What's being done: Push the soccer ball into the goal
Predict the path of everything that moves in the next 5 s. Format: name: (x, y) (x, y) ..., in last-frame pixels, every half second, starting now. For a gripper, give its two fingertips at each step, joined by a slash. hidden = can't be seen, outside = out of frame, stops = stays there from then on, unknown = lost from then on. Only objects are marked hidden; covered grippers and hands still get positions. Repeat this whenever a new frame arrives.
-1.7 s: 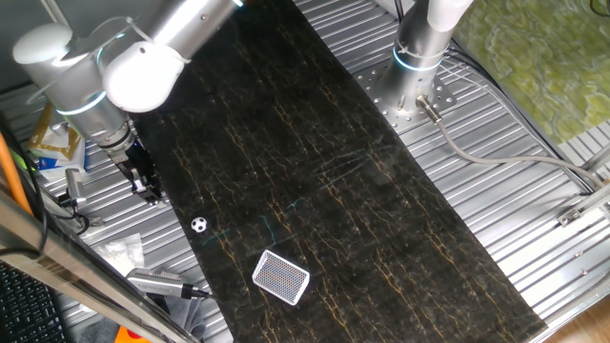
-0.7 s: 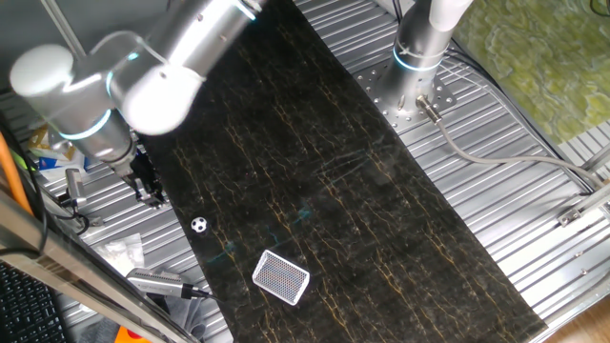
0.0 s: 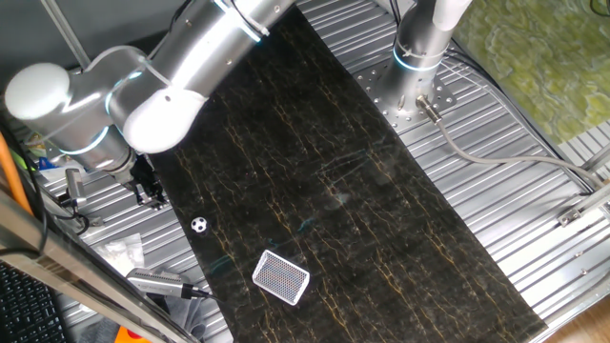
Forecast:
gripper: (165, 204)/(161, 191) (166, 204)/(162, 190) (165, 204)/(161, 191) (164, 201)/(162, 194) (163, 201)/(162, 195) (162, 203)/(161, 197) (157, 211)/(156, 204) stops

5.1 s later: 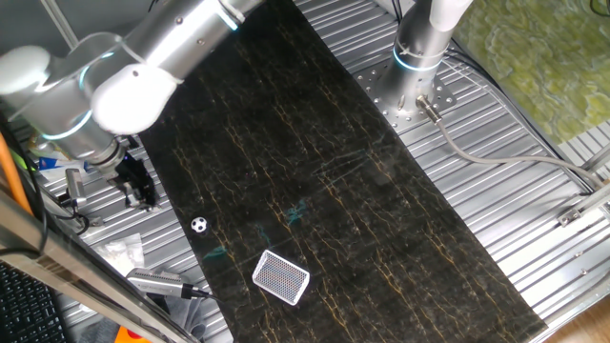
gripper: (158, 209)/(158, 202) (166, 197)/(166, 191) (170, 193)/(169, 186) (173, 190)/(172, 184) (174, 188)/(174, 182) stops

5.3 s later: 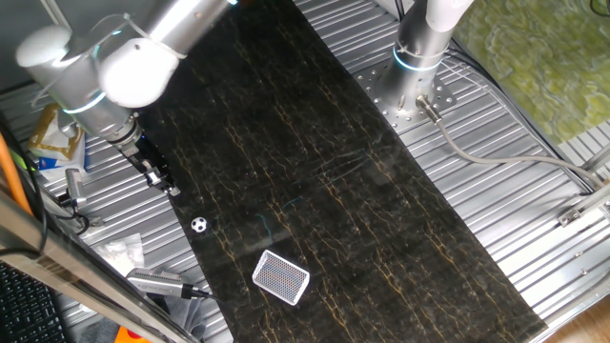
small soccer ball: (199, 225) (199, 225) (199, 225) (199, 225) (201, 224) (207, 220) (214, 217) (223, 212) (236, 206) stops
gripper: (176, 193)/(174, 188) (177, 192)/(175, 187) (179, 198)/(177, 193) (178, 212)/(177, 207) (182, 220)/(182, 214) (186, 227)/(185, 222) (198, 228)/(197, 222) (200, 228)/(199, 222) (204, 226)/(203, 220) (206, 220)/(206, 214) (207, 219)/(205, 213)

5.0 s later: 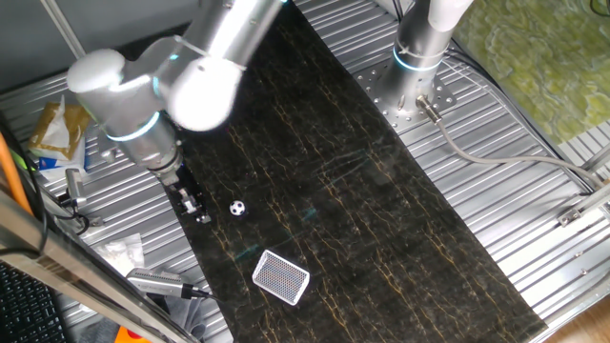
gripper: (207, 219)/(205, 213) (207, 217)/(203, 211) (206, 215)/(202, 209) (206, 215)/(202, 209) (206, 216)/(202, 210) (206, 217)/(202, 211) (206, 216)/(202, 210) (206, 216)/(202, 210) (206, 216)/(202, 210) (205, 216)/(201, 210) (179, 217)/(174, 211)

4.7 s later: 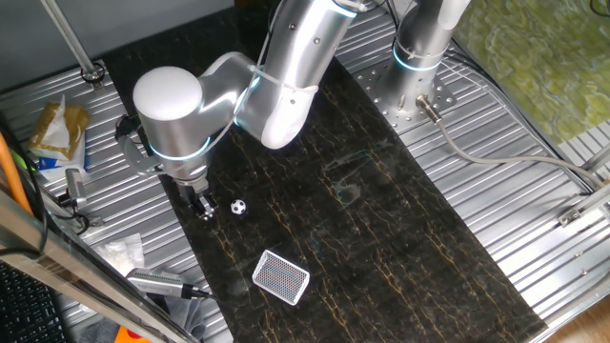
gripper: (202, 215)/(197, 210) (171, 219)/(166, 213) (160, 223)/(156, 217) (178, 216)/(174, 210) (179, 215)/(175, 209) (176, 218)/(172, 211) (176, 218)/(172, 212) (179, 215)/(174, 209) (188, 221)/(183, 216) (199, 222)/(194, 216) (214, 220)/(210, 214)

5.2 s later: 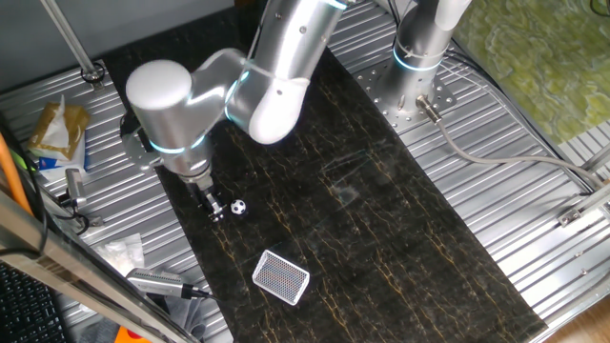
small soccer ball: (238, 207) (238, 207) (238, 207) (241, 206) (237, 207) (238, 207) (238, 207) (240, 206) (244, 204) (251, 203) (257, 201)
gripper: (217, 217)/(213, 211) (226, 212)/(222, 207) (229, 214)/(225, 209) (233, 209)/(230, 203) (231, 203)/(228, 197) (213, 204)/(210, 199) (212, 210)/(209, 205) (222, 212)/(219, 206) (235, 210)/(232, 204) stops

